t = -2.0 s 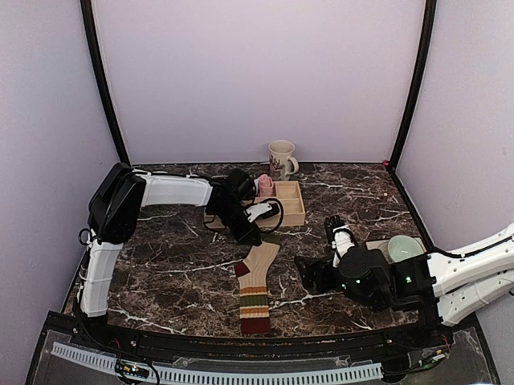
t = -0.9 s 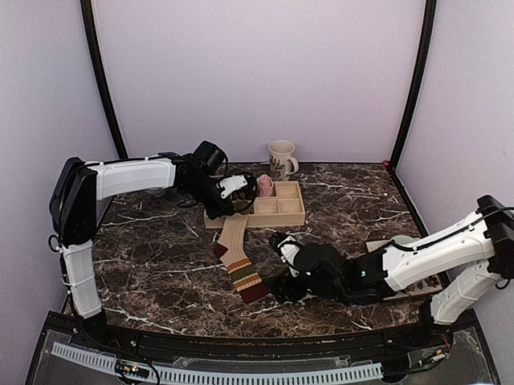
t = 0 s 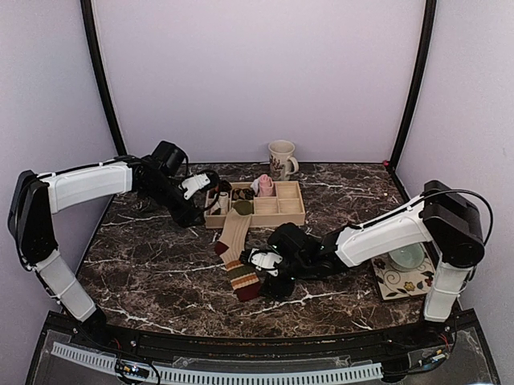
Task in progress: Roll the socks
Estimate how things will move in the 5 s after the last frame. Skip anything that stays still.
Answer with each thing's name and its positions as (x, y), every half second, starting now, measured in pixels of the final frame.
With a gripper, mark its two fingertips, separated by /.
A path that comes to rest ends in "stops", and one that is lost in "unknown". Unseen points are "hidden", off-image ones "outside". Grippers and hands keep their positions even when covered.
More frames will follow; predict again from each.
beige striped sock: (237, 253) (234, 251) (234, 250) (234, 250) (234, 250) (234, 250) (234, 250) (229, 251) stops
robot's left gripper: (195, 207)/(204, 223) (197, 219)/(206, 234) (212, 235)/(220, 249) (224, 244)/(230, 258) (223, 242)/(229, 257) (222, 241)/(228, 257) (198, 229)/(207, 246) (179, 252)/(185, 273) (197, 270)/(195, 291) (207, 277)/(205, 291) (209, 282)/(209, 287)
robot's right gripper: (259, 293)/(268, 268) (239, 297)/(247, 274) (243, 298)/(248, 275) (242, 298)/(245, 278) (237, 303)/(238, 287) (238, 296)/(239, 287) (235, 293)/(235, 292) (222, 293)/(222, 292) (219, 288)/(219, 288) stops

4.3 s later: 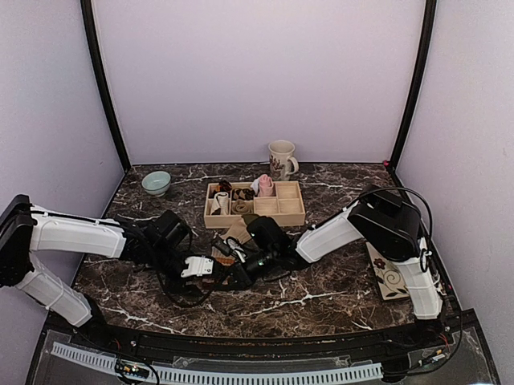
robot's left gripper: (204, 277)/(202, 294) (209, 282)/(209, 287) (211, 286)/(211, 287) (211, 284)/(211, 285) (210, 282)/(210, 282) (206, 284)/(206, 284) (205, 279)/(205, 279) stops
robot's right gripper: (219, 287)/(219, 286) (219, 286)/(219, 286) (222, 281)/(231, 275) (262, 256)/(282, 243) (269, 244)/(292, 227) (234, 276)/(243, 256) (220, 298)/(225, 281) (216, 291)/(221, 278) stops

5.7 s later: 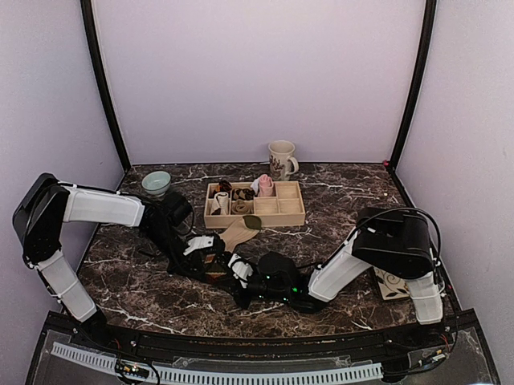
robot's left gripper: (205, 278)/(205, 279) (185, 270)/(185, 283) (191, 274)/(187, 289) (206, 275)/(202, 287) stops

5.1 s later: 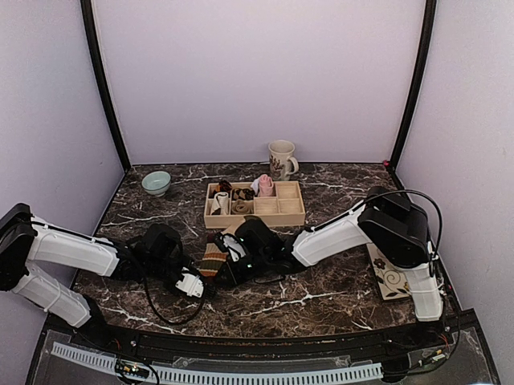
robot's left gripper: (206, 278)/(204, 282) (207, 277)/(205, 281) (208, 278)/(206, 281) (206, 279)/(205, 283) (210, 283)/(209, 286) (211, 284)/(209, 287) (208, 288)/(206, 291) stops
robot's right gripper: (215, 281)/(215, 281) (217, 281)/(218, 281) (221, 276)/(241, 269) (291, 228)/(322, 224) (248, 293)/(263, 261) (215, 310)/(215, 284) (216, 304)/(215, 283) (215, 303)/(214, 288) (215, 300)/(214, 285) stops

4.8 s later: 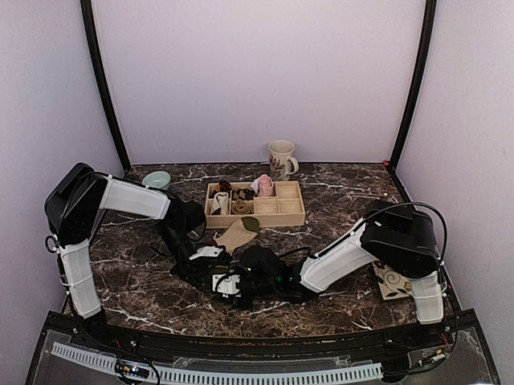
robot's left gripper: (207, 289)/(205, 292) (207, 289)/(204, 293) (202, 277)/(199, 282) (172, 252)/(172, 261) (195, 267)/(192, 276) (207, 279)/(203, 286) (207, 277)/(203, 286) (209, 281)/(205, 289) (209, 280)/(206, 286) (211, 281)/(210, 283) (212, 285)/(212, 287)
robot's right gripper: (214, 297)/(214, 286) (217, 296)/(218, 288) (216, 292)/(216, 291) (215, 291)/(215, 290) (215, 287)/(216, 287) (216, 286)/(216, 286) (216, 286)/(217, 286) (217, 286)/(217, 286) (217, 286)/(217, 286) (215, 284)/(223, 278) (246, 274)/(267, 260)

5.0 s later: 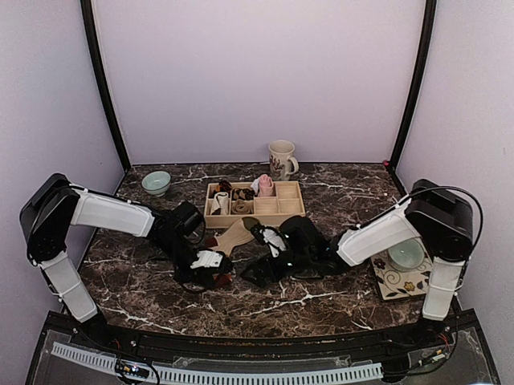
beige striped sock: (227, 249) (227, 251) (225, 257) (224, 261) stops
robot's left gripper: (212, 285)/(212, 287) (213, 286)/(212, 287) (210, 293)/(209, 295) (208, 299)/(207, 300) (210, 299)/(209, 300) (210, 299)/(209, 300) (209, 300)/(208, 301) (209, 300)/(208, 301) (208, 299)/(207, 300) (208, 288)/(203, 295) (184, 272)/(182, 282)
robot's right gripper: (241, 275)/(261, 262) (276, 252)/(304, 235) (284, 232)/(315, 214) (260, 263)/(275, 242) (227, 290)/(228, 286) (219, 316)/(217, 303) (215, 310)/(213, 295) (216, 306)/(214, 292) (217, 304)/(216, 296) (216, 299)/(216, 299) (217, 297)/(217, 297)

